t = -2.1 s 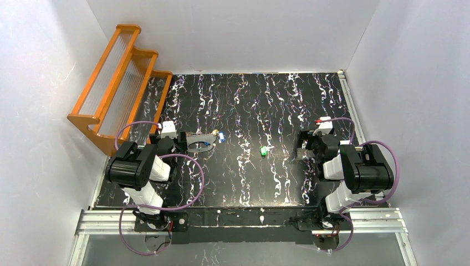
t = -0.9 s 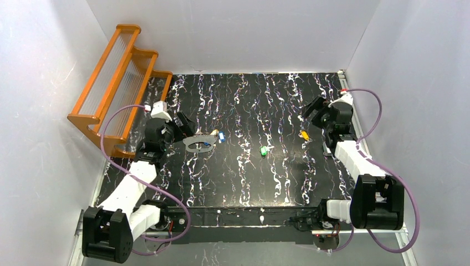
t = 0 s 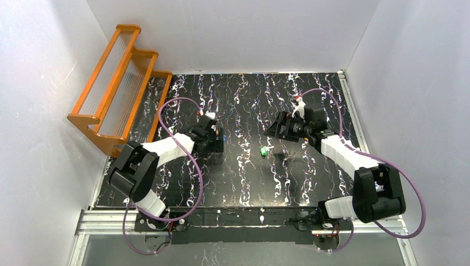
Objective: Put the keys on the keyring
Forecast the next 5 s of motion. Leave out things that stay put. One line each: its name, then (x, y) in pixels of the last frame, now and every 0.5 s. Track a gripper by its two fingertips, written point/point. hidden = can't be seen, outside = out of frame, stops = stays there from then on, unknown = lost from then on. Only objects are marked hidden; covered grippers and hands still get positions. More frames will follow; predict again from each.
key with blue tag: (222, 137) hidden (227, 137) (233, 146) (233, 147) (232, 149) (234, 164) (234, 165) (234, 167) (232, 171) (231, 171)
key with yellow tag: (217, 132) hidden hidden (222, 143) (221, 143) (221, 143) hidden hidden hidden (233, 162) (231, 162)
robot's left gripper: (207, 149)/(221, 148) (205, 144)/(220, 143) (215, 149)/(230, 149) (217, 155)/(231, 153) (191, 157)/(204, 149) (189, 166)/(200, 157) (203, 152)/(211, 146) (199, 151)/(208, 146) (202, 158)/(209, 153) (208, 150)/(211, 148) (202, 157)/(208, 154)
robot's right gripper: (264, 133)/(278, 136) (260, 142)/(274, 144) (257, 143)/(271, 144) (246, 144)/(260, 143) (226, 144)/(237, 140) (224, 150)/(228, 147) (227, 166)/(229, 164) (226, 159)/(234, 155) (226, 152)/(230, 150) (223, 166)/(226, 165) (224, 155)/(232, 152)

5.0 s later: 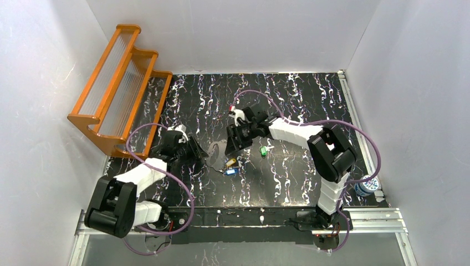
key with yellow tag: (231, 162) (231, 162) (232, 161) (239, 157) stops
robot's left gripper: (202, 158)/(208, 155) (203, 167)/(208, 163) (206, 160)/(211, 158) (220, 161)/(225, 159) (207, 164)/(213, 162) (203, 165)/(209, 163) (202, 162)/(208, 161) (203, 154)/(209, 153) stops
robot's right gripper: (225, 153)/(233, 151) (228, 153)/(236, 152) (222, 151)/(229, 151) (219, 147)/(226, 146) (223, 146)/(231, 144) (222, 157)/(227, 155) (226, 143)/(232, 141) (226, 157)/(231, 155) (227, 150)/(233, 151) (226, 148)/(230, 150) (226, 149)/(227, 150)

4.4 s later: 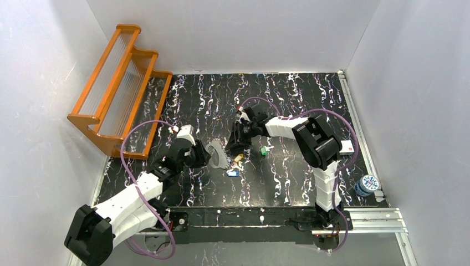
large flat metal keyring: (217, 154) (217, 154) (217, 154) (222, 152) (223, 155) (227, 156) (225, 163) (219, 173) (219, 175) stops
key with blue tag: (233, 173) (233, 173) (233, 173) (237, 169) (238, 162) (236, 159) (233, 162) hidden hidden (225, 161) hidden
key with yellow tag: (239, 157) (239, 157) (239, 157) (241, 155) (242, 152) hidden hidden hidden hidden (217, 155) (217, 155)
robot's left gripper: (204, 156)/(210, 155) (205, 155)/(210, 154) (203, 156)/(209, 155) (200, 153)/(206, 152) (200, 148)/(206, 148) (204, 148)/(209, 148) (214, 145)/(218, 147) (204, 146)/(209, 147) (201, 157)/(206, 157) (203, 168)/(207, 167) (215, 168)/(218, 167)
robot's right gripper: (225, 148)/(230, 150) (226, 149)/(228, 150) (227, 148)/(227, 148) (231, 139)/(231, 139) (218, 153)/(218, 153) (225, 153)/(225, 153) (227, 155)/(227, 155) (214, 166)/(214, 166) (212, 170)/(213, 165) (228, 161)/(234, 153) (234, 171)/(241, 167)

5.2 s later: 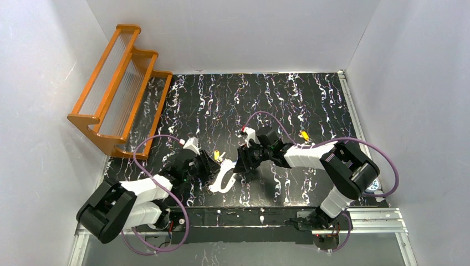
robot's left gripper: (216, 167)/(220, 165) (203, 156)/(208, 155) (199, 165)/(205, 163) (199, 165)/(204, 163) (198, 168)/(203, 165) stops
robot's right gripper: (233, 170)/(241, 166) (227, 166)/(234, 159) (212, 176)/(217, 168) (211, 169)/(215, 164) (211, 163)/(217, 156) (212, 171)/(215, 168) (209, 170)/(210, 169) (208, 169)/(208, 169) (209, 164)/(212, 161) (209, 168)/(211, 166) (210, 169)/(211, 168)

